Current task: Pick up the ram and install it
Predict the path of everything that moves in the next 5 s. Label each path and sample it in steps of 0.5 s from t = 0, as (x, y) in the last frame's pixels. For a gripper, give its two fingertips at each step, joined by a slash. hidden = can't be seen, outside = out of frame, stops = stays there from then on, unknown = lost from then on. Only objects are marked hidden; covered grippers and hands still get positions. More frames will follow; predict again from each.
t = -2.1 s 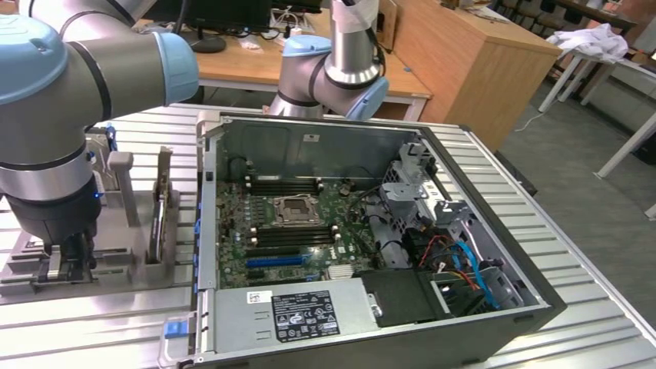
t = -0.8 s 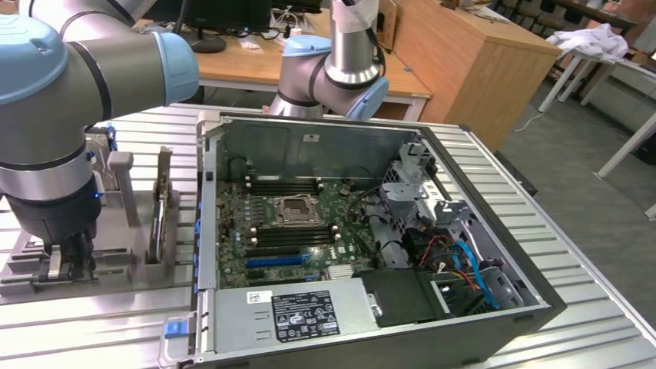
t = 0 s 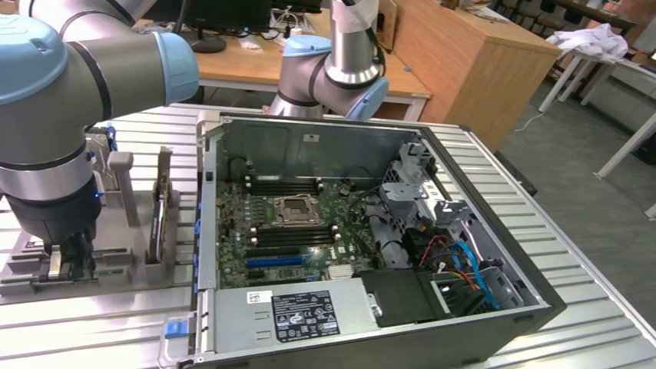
green RAM stick: (64, 278) (64, 278) (64, 278) (63, 277) (63, 277) (63, 276) (60, 272) (56, 265) (52, 257) (49, 247) (45, 237)
black robot gripper: (80, 277)/(81, 273) (80, 277)/(81, 273) (80, 277)/(81, 273) (80, 276)/(81, 272) (79, 275)/(80, 271) (79, 275)/(80, 271) (77, 270)/(78, 266) (74, 263)/(75, 258) (70, 254)/(71, 250) (66, 245)/(67, 241) (62, 236)/(64, 232)

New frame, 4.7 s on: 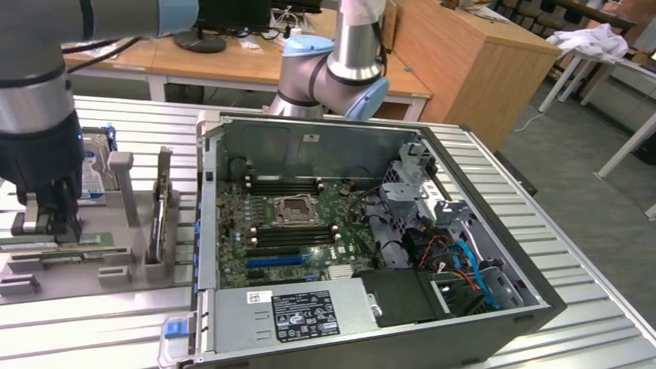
green RAM stick: (47, 243) (44, 233) (40, 223) (37, 212) (33, 204) (30, 196) (27, 189) (24, 181) (21, 174) (19, 169) (19, 168)
black robot gripper: (65, 241)/(66, 237) (61, 232)/(63, 228) (58, 222)/(60, 218) (53, 211)/(55, 207) (50, 202)/(52, 198) (47, 194)/(49, 190) (44, 187)/(46, 183) (41, 179)/(43, 175) (38, 172)/(40, 168) (36, 167)/(38, 163) (35, 166)/(37, 162)

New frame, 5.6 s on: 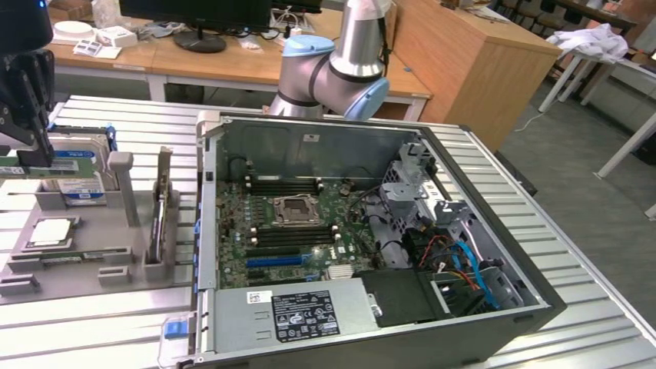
green RAM stick: (18, 167) (24, 167) (34, 167) (49, 168) (67, 168) (80, 169) (96, 169) (114, 169) (130, 169) (146, 170) (162, 170)
black robot gripper: (35, 165)/(37, 161) (41, 165)/(43, 161) (53, 165)/(55, 161) (70, 166)/(72, 162) (88, 166)/(90, 162) (104, 167)/(106, 163) (120, 167)/(122, 163) (138, 167)/(139, 163) (154, 167)/(155, 163) (170, 168)/(171, 164) (186, 168)/(187, 164)

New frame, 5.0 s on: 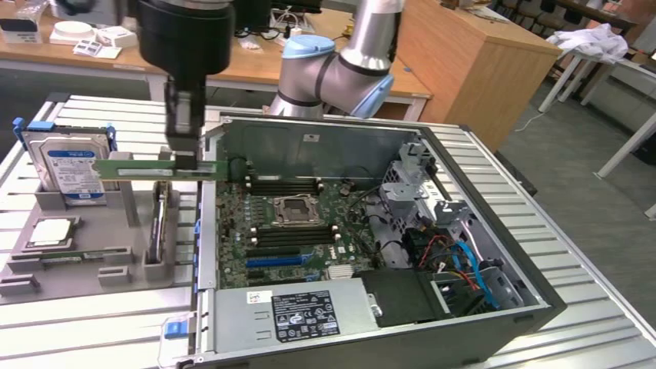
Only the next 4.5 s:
green RAM stick: (162, 170) (177, 170) (193, 171) (210, 171) (227, 171) (244, 171) (258, 171) (272, 171) (285, 171) (299, 171)
black robot gripper: (186, 168)/(187, 164) (202, 168)/(203, 164) (217, 168)/(218, 164) (233, 169)/(234, 165) (249, 169)/(250, 165) (265, 169)/(265, 165) (279, 170)/(279, 166) (293, 170)/(293, 166) (307, 171)/(307, 167) (321, 171)/(321, 167)

